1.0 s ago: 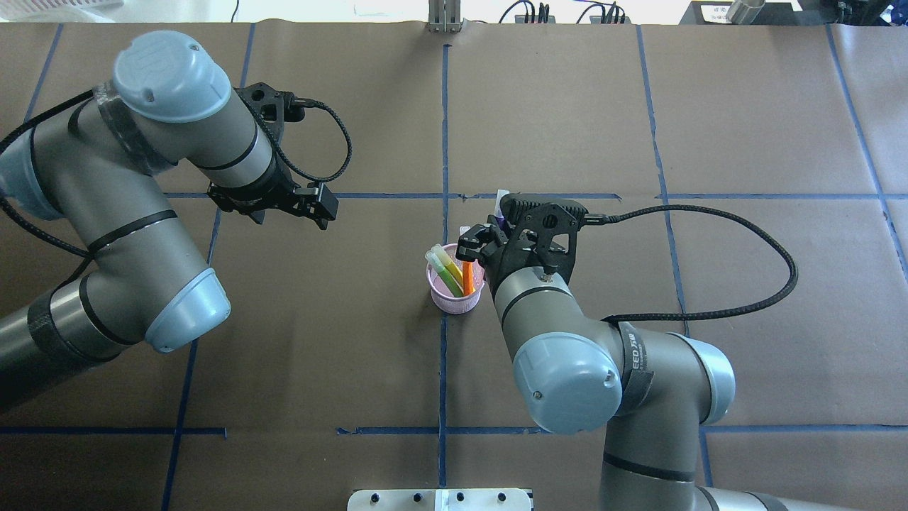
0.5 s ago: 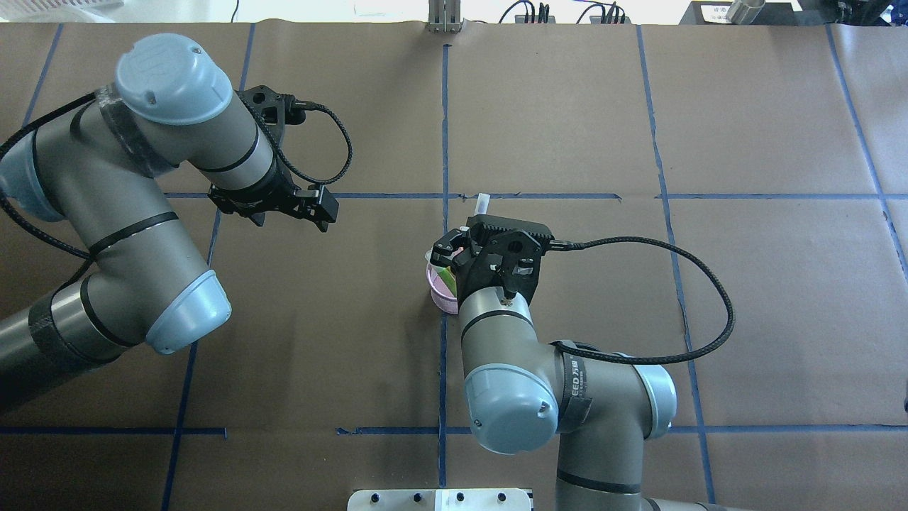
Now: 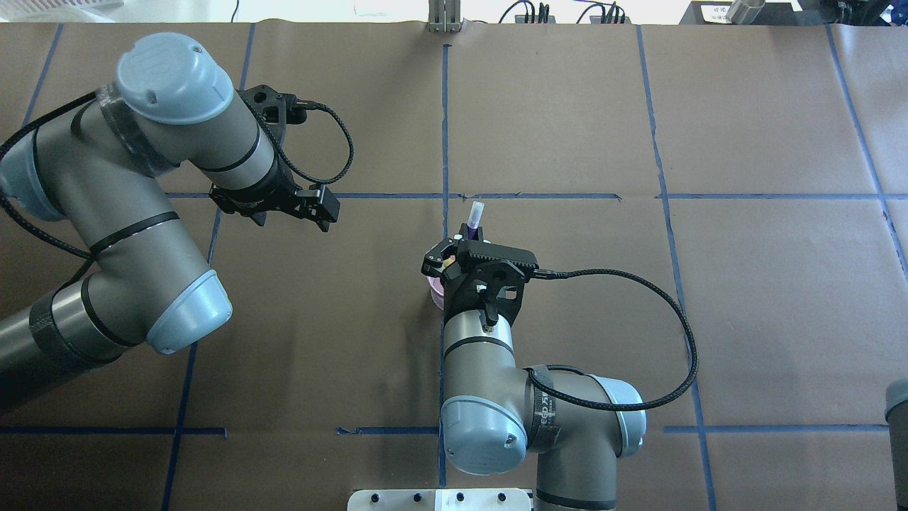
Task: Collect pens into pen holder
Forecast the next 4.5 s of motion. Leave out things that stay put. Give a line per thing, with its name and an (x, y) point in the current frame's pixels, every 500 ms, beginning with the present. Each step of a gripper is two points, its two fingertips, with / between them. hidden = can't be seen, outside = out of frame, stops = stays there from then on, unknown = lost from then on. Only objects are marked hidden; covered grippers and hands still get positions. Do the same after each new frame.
purple pen: (471, 231) hidden hidden (470, 284) stops
robot's left gripper: (266, 220)/(324, 226) (266, 220)/(324, 226) (267, 219)/(326, 225) (251, 208)/(310, 214) (157, 162)/(214, 177) outside/(47, 149) outside outside outside outside
robot's right gripper: (466, 229)/(478, 231) (446, 231)/(492, 239) (449, 230)/(509, 236) (502, 218)/(562, 220) (626, 175)/(685, 165) (825, 170)/(876, 148) outside outside stops

